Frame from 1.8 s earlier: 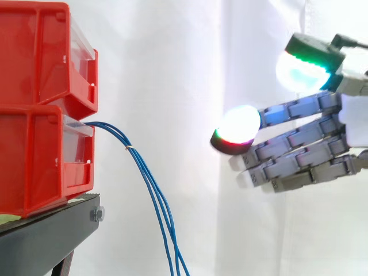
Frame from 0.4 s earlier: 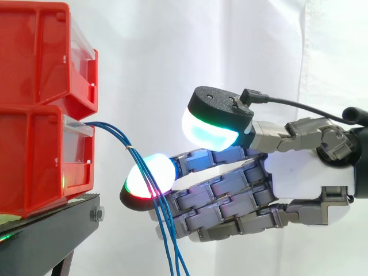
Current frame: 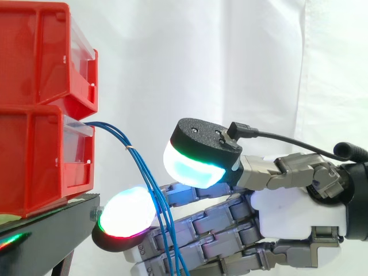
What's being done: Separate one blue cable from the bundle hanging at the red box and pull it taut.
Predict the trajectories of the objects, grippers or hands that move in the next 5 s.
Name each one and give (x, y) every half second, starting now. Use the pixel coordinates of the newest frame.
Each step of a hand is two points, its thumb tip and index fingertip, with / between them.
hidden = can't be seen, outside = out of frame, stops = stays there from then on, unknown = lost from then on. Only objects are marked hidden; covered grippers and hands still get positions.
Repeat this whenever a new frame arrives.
blue cable: (155, 182) (155, 182) (157, 181) (159, 180) (157, 181) (156, 182) (157, 181) (160, 178) (164, 176) (170, 173) (183, 166)
blue cable with yellow tag: (151, 182) (152, 182) (155, 182) (156, 181) (154, 182) (153, 182) (154, 182) (158, 179) (162, 177) (168, 174) (181, 167)
blue cable: (148, 185) (149, 185) (153, 184) (155, 184) (152, 185) (151, 185) (152, 184) (156, 181) (161, 178) (167, 175) (179, 167)
five-fingered robot hand: (172, 165)/(109, 215) (168, 142)/(101, 198) (165, 121)/(97, 181) (162, 123)/(99, 181) (159, 140)/(103, 197) (160, 141)/(107, 196) (163, 147)/(113, 200) (160, 143)/(113, 190) (156, 138)/(114, 179) (156, 139)/(117, 172) (164, 138)/(131, 166)

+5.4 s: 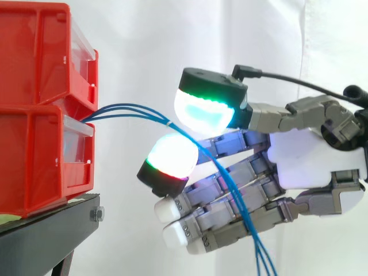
blue cable: (203, 150) (234, 132) (242, 114) (241, 98) (237, 107) (237, 109) (237, 108) (235, 110) (220, 126) (214, 132) (218, 133)
blue cable with yellow tag: (201, 149) (231, 131) (239, 115) (238, 98) (235, 107) (234, 110) (233, 111) (230, 112) (215, 128) (210, 134) (215, 133)
blue cable: (200, 149) (227, 130) (233, 121) (236, 104) (231, 116) (230, 111) (231, 113) (229, 115) (214, 130) (207, 137) (209, 137)
five-fingered robot hand: (183, 113)/(158, 155) (190, 98)/(176, 123) (192, 75)/(183, 106) (185, 59)/(181, 86) (187, 67)/(181, 98) (185, 67)/(178, 95) (188, 59)/(178, 97) (185, 71)/(180, 99) (180, 97)/(174, 119) (183, 103)/(172, 127) (179, 105)/(174, 127)

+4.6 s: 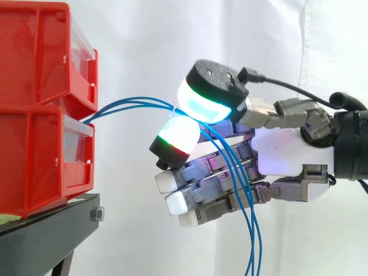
blue cable: (214, 132) (219, 133) (216, 131) (213, 128) (212, 128) (212, 132) (212, 133) (205, 136) (201, 137) (205, 135) (220, 129)
blue cable with yellow tag: (211, 133) (216, 133) (213, 134) (209, 132) (208, 130) (209, 133) (210, 133) (204, 131) (200, 130) (203, 129) (212, 128)
blue cable: (208, 137) (210, 137) (207, 136) (206, 133) (208, 132) (208, 134) (208, 132) (201, 134) (197, 134) (200, 133) (210, 131)
five-fingered robot hand: (185, 102)/(173, 126) (178, 106)/(175, 128) (183, 108)/(175, 126) (180, 103)/(171, 123) (177, 100)/(168, 121) (177, 102)/(169, 124) (176, 100)/(168, 123) (178, 106)/(164, 120) (179, 110)/(162, 119) (178, 105)/(163, 119) (178, 90)/(166, 119)

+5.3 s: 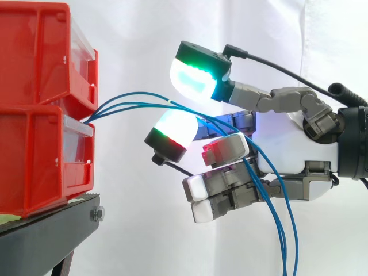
blue cable: (228, 125) (215, 134) (216, 137) (214, 140) (213, 138) (218, 132) (216, 136) (217, 135) (229, 124) (235, 108) (237, 107)
blue cable with yellow tag: (218, 127) (210, 132) (211, 134) (210, 136) (209, 135) (214, 132) (213, 133) (212, 136) (223, 123) (231, 105) (234, 105)
blue cable: (216, 130) (207, 134) (208, 138) (206, 138) (181, 153) (145, 177) (129, 183) stops
five-fingered robot hand: (178, 82)/(168, 120) (179, 105)/(165, 125) (181, 100)/(164, 130) (181, 106)/(167, 133) (181, 112)/(169, 128) (182, 104)/(170, 120) (187, 112)/(169, 123) (190, 104)/(165, 128) (197, 100)/(181, 116) (209, 68)/(187, 98) (213, 72)/(196, 102)

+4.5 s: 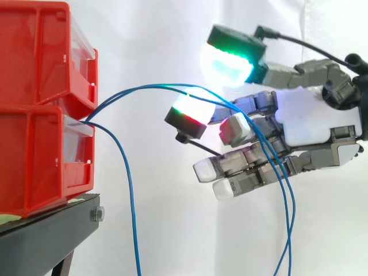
blue cable: (235, 108) (237, 107) (239, 106) (240, 105) (241, 103) (240, 102) (239, 101) (240, 101) (240, 100) (239, 97) (240, 96)
blue cable with yellow tag: (231, 105) (234, 105) (237, 105) (237, 104) (237, 103) (238, 103) (237, 103) (237, 103) (223, 111) (187, 135) (161, 147)
five-fingered robot hand: (209, 68)/(187, 98) (213, 72)/(196, 102) (217, 76)/(204, 105) (215, 75)/(205, 103) (214, 74)/(206, 100) (212, 84)/(206, 101) (213, 82)/(207, 101) (213, 81)/(208, 100) (214, 80)/(208, 99) (215, 79)/(208, 96) (216, 78)/(208, 94)

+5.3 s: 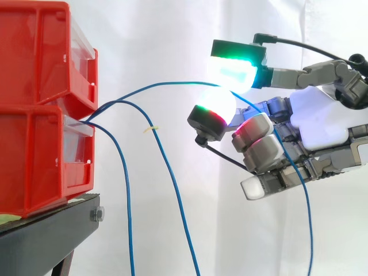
blue cable with yellow tag: (161, 147) (160, 147) (157, 148) (154, 149) stops
five-fingered robot hand: (217, 80)/(209, 97) (219, 79)/(210, 96) (218, 77)/(210, 96) (217, 76)/(210, 95) (216, 74)/(209, 94) (216, 72)/(208, 93) (216, 68)/(206, 88) (215, 71)/(207, 89) (214, 66)/(207, 88) (214, 68)/(207, 88) (213, 71)/(208, 89)

